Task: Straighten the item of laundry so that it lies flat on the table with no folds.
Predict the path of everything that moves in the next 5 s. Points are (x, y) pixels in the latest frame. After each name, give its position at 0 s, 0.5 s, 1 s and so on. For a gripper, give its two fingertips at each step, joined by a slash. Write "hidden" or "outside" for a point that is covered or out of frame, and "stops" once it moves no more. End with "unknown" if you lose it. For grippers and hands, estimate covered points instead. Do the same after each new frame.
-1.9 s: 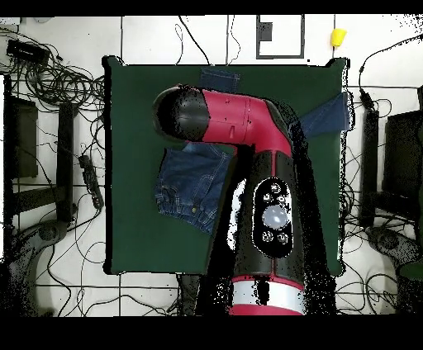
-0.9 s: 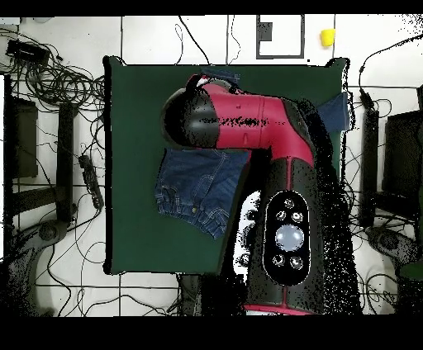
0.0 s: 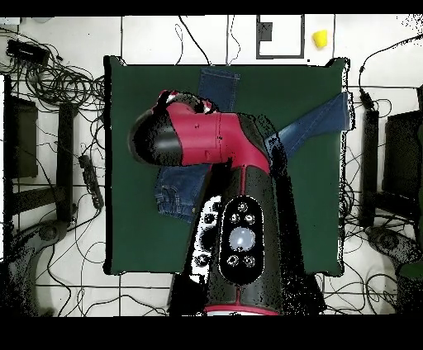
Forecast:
blue jeans: (233, 157) (233, 157) (233, 157) (233, 157) (233, 157) (233, 157) (233, 157) (232, 159) (227, 167) (221, 174) (221, 174)
gripper: (193, 93)/(208, 98) (191, 115)/(205, 120) (188, 142)/(201, 146) (188, 175)/(201, 180) (193, 192)/(205, 196) (192, 197)/(203, 201) (192, 195)/(203, 200) (190, 198)/(200, 204) (183, 216)/(193, 223) (180, 230)/(190, 237) (180, 230)/(191, 236)

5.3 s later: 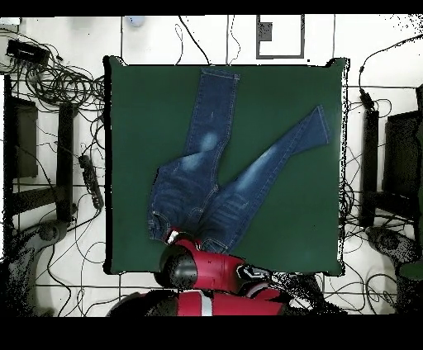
blue jeans: (221, 174) (221, 174) (221, 174) (221, 175) (223, 178) (226, 186) (229, 198) (231, 203) stops
gripper: (180, 230)/(190, 236) (180, 230)/(190, 236) (180, 231)/(190, 237) (181, 233)/(191, 238) (184, 238)/(195, 243) (199, 253)/(210, 257) (213, 271)/(223, 275) (222, 286)/(233, 291) (227, 271)/(239, 275) (236, 255)/(248, 261) (238, 229)/(250, 235)

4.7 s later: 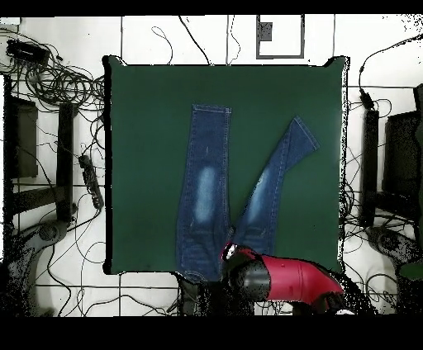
gripper: (235, 248)/(247, 255) (239, 216)/(252, 223) (248, 176)/(261, 183) (263, 153)/(275, 161) (276, 135)/(288, 144) (280, 128)/(291, 137) (279, 127)/(291, 136) (276, 125)/(287, 134) (276, 125)/(287, 134) (275, 126)/(286, 134) (272, 128)/(283, 137)

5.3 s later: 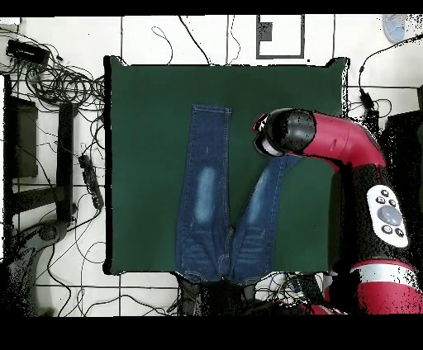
gripper: (268, 130)/(279, 138) (260, 132)/(270, 140) (256, 135)/(266, 143) (255, 136)/(266, 144) (255, 136)/(266, 144) (258, 135)/(269, 143) (272, 133)/(283, 141) (278, 133)/(289, 142) (277, 136)/(287, 145) stops

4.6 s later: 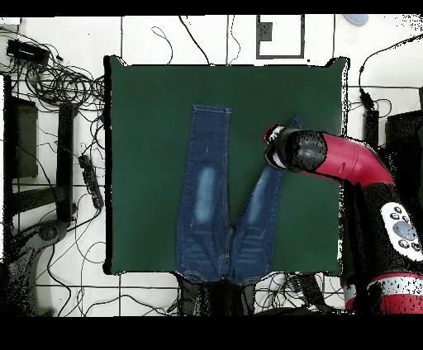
gripper: (276, 136)/(286, 144) (276, 136)/(286, 144) (275, 136)/(285, 144) (275, 141)/(284, 149) (275, 145)/(284, 153) (275, 145)/(284, 153) (278, 147)/(284, 152) (282, 150)/(282, 150) (282, 150)/(282, 150) (280, 146)/(280, 146) (283, 144)/(283, 144)

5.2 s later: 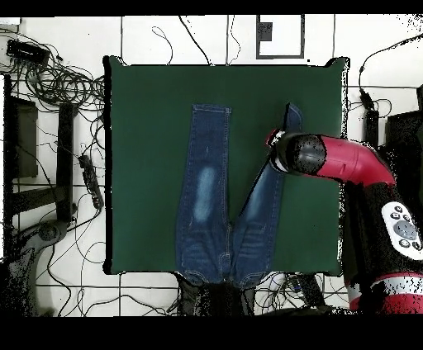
gripper: (284, 144)/(284, 144) (280, 138)/(291, 146) (275, 135)/(286, 142) (277, 130)/(288, 137) (284, 119)/(294, 127) (282, 115)/(292, 123) (270, 117)/(280, 124) (265, 114)/(275, 121) (270, 107)/(280, 115) (276, 96)/(286, 104) (281, 92)/(281, 92)

